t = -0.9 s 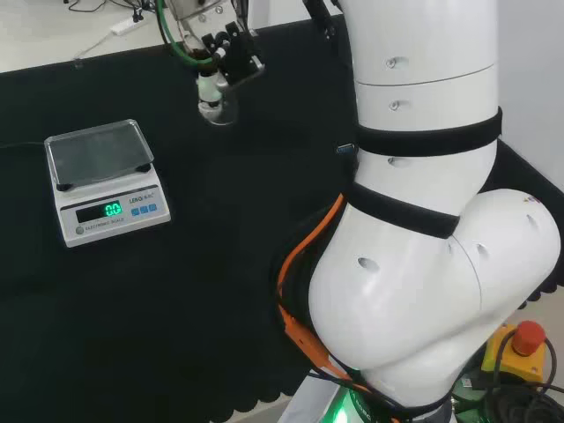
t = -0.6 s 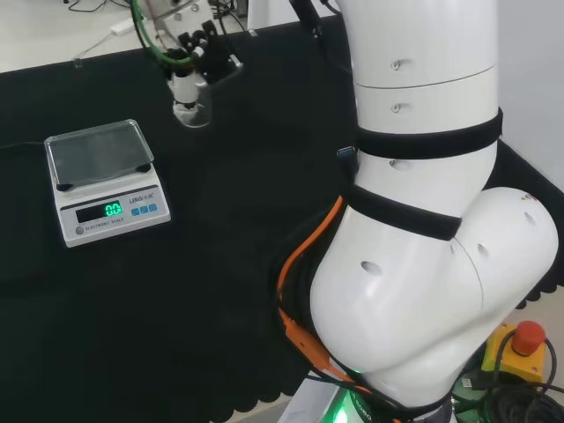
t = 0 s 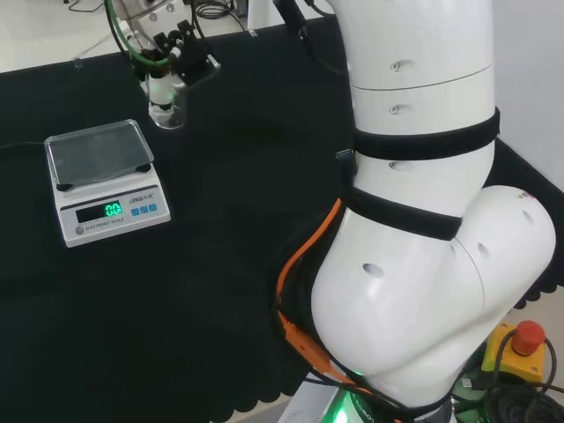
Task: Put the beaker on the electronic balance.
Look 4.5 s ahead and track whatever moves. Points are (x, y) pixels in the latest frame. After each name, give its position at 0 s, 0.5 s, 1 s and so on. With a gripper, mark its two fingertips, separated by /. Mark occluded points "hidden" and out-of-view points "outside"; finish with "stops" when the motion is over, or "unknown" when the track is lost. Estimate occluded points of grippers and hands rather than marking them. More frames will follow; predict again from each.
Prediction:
clear glass beaker: (167, 105) (165, 120) (108, 103) (104, 122) (100, 142) (105, 139) (110, 136) (104, 130) (96, 136) (95, 145)
robot gripper: (159, 119)/(170, 100) (158, 133)/(168, 114) (100, 118)/(112, 98) (93, 136)/(107, 114) (86, 154)/(103, 130) (93, 151)/(108, 128) (99, 147)/(113, 126) (96, 142)/(108, 121) (88, 148)/(100, 126) (80, 157)/(103, 128)

